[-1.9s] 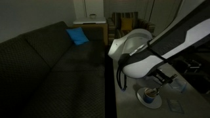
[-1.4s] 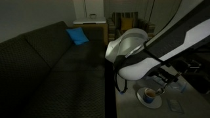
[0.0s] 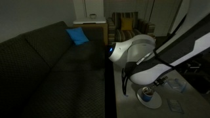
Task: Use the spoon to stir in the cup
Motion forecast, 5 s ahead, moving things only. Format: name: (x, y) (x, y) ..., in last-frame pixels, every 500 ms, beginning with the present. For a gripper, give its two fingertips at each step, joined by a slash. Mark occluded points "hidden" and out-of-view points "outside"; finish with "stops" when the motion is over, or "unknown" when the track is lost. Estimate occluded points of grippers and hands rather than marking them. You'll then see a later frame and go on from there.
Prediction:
metal spoon: (156, 85) (157, 85) (162, 86) (162, 87) (162, 87) (162, 87) (172, 87) (172, 87) (170, 87) (169, 87) (163, 86)
blue cup: (147, 94) (147, 94) (149, 95) (151, 96) (151, 96) (151, 96) (151, 96) (151, 96) stops
black robot gripper: (160, 84)/(162, 81) (161, 84)/(164, 82) (167, 85)/(170, 83) (168, 85)/(170, 83) (167, 85)/(170, 83) (169, 85)/(171, 83) (178, 84)/(181, 82) (178, 85)/(181, 82) (176, 85)/(179, 83) (175, 86)/(178, 83) (168, 86)/(170, 84)

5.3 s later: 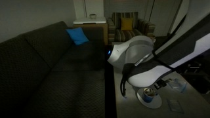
metal spoon: (158, 86) (158, 86) (164, 86) (166, 87) (164, 89) (161, 90) (163, 91) (165, 90) (167, 90) (172, 90) (179, 90)
blue cup: (148, 95) (148, 95) (148, 95) (148, 95) (148, 95) (149, 95) (151, 95) (152, 96) stops
black robot gripper: (163, 86)/(165, 84) (164, 86)/(166, 84) (169, 86)/(172, 83) (172, 87)/(174, 85) (170, 89)/(172, 87) (166, 91)/(168, 89) (169, 93)/(171, 90) (171, 92)/(173, 89) (174, 92)/(176, 89) (179, 92)/(181, 89) (185, 91)/(187, 89)

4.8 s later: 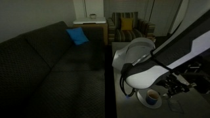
metal spoon: (179, 90) (179, 90) (171, 90) (171, 92) (171, 93) (169, 92) (167, 91) (164, 89) (163, 89) (161, 92) (161, 92)
blue cup: (152, 97) (153, 97) (148, 95) (147, 94) (146, 94) (148, 95) (149, 95) (150, 96) stops
black robot gripper: (185, 91)/(187, 88) (185, 91)/(187, 89) (177, 91)/(179, 89) (177, 93)/(179, 90) (178, 94)/(180, 92) (176, 93)/(178, 91) (174, 92)/(175, 89) (172, 91)/(173, 88) (170, 91)/(172, 88) (171, 93)/(169, 86) (170, 92)/(165, 81)

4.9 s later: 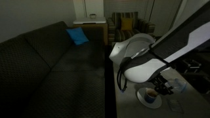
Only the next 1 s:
black robot gripper: (171, 94)/(166, 82) (167, 82)/(161, 72) (164, 73)/(159, 66)

